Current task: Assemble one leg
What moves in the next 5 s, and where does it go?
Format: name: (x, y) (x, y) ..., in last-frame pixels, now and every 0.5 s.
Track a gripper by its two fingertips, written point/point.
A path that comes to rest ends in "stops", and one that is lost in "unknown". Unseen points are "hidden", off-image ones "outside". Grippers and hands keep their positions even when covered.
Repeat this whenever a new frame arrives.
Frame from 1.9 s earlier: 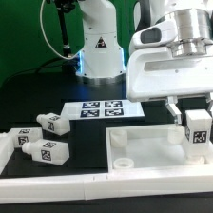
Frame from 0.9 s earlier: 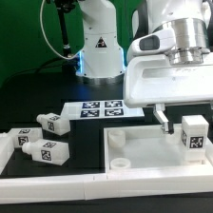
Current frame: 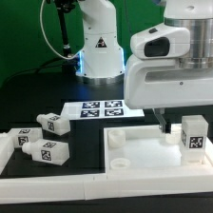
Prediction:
gripper: (171, 132)/outside (182, 132)/(202, 132) (182, 132)/(200, 135) (188, 129)/(196, 137) (190, 125)/(199, 139) (179, 129)/outside (177, 131)/outside (192, 131)/(206, 136) (200, 133)/(201, 140) (195, 131)/(204, 143) (181, 133)/outside

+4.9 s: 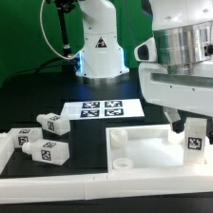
gripper: (182, 132)/outside (181, 136)/outside (188, 137)/(202, 142) (197, 136)/(198, 143) (185, 134)/(205, 144) (179, 136)/outside (189, 136)/outside (188, 137)/(204, 141) (195, 136)/(199, 144) (190, 134)/(209, 145) (182, 135)/outside

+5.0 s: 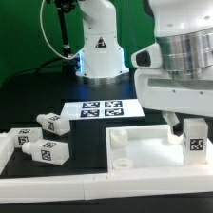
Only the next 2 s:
white table leg with tags: (195, 143) (194, 143) (189, 142) (180, 141) (177, 141)
white square tabletop: (159, 151) (158, 150) (154, 149) (146, 148) (143, 149)
gripper: (182, 135)/outside (177, 140)/outside (184, 140)/(202, 141) (170, 138)/(187, 142) (165, 131)/(196, 138)

